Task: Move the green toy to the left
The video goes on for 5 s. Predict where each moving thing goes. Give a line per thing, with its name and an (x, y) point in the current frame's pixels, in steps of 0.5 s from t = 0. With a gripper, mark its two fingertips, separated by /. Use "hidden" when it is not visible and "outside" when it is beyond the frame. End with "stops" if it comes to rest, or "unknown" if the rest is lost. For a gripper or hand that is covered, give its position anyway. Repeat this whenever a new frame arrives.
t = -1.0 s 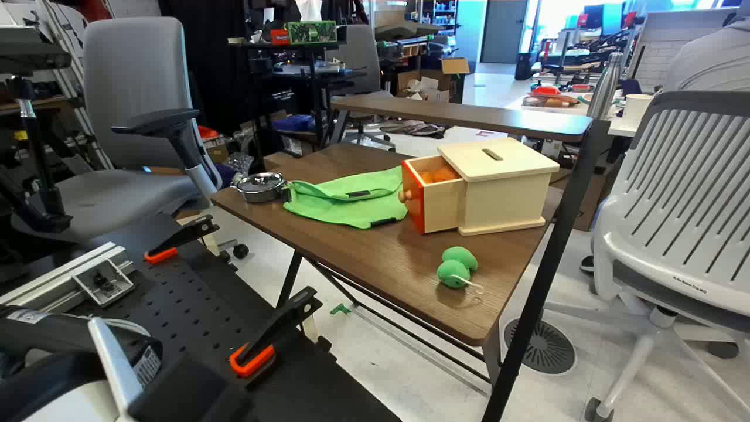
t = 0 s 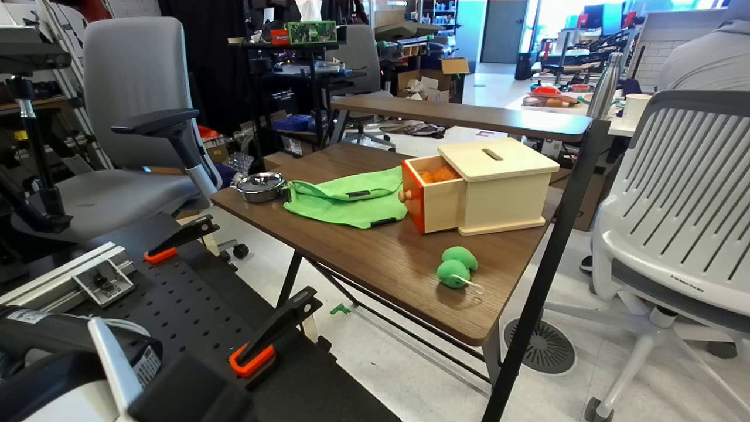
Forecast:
green plush toy: (457, 267) (457, 267) (457, 267) (457, 267) (457, 267) (457, 267) (457, 267) (463, 263) (470, 256) (456, 189) (382, 110)
gripper: outside outside (387, 84)/(339, 72) (416, 202)/(373, 175) (435, 279)/(393, 242) (477, 288)/(431, 251) (484, 294)/(441, 258) (469, 290)/(443, 266) (470, 275)/(461, 266) (453, 202)/(445, 196) (378, 119)/(371, 116)

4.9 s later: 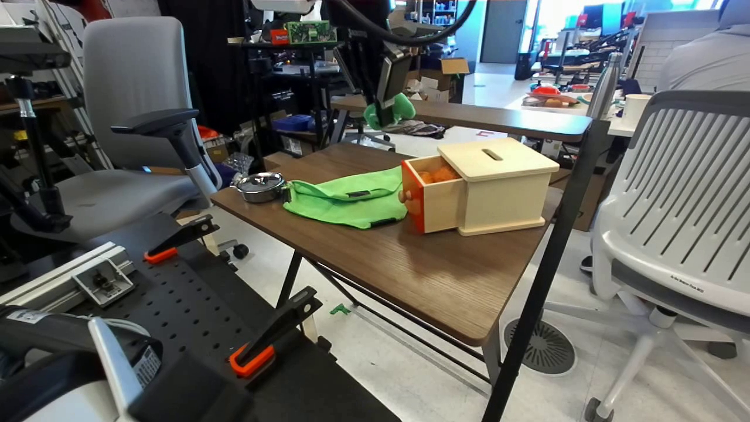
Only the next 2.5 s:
green plush toy: (389, 111) (334, 100) (329, 120) (335, 136) (345, 152) (351, 161)
gripper: (387, 125)/(380, 122) (332, 107)/(326, 105) (323, 128)/(317, 126) (335, 142)/(330, 140) (345, 159)/(340, 157) (352, 168)/(347, 166)

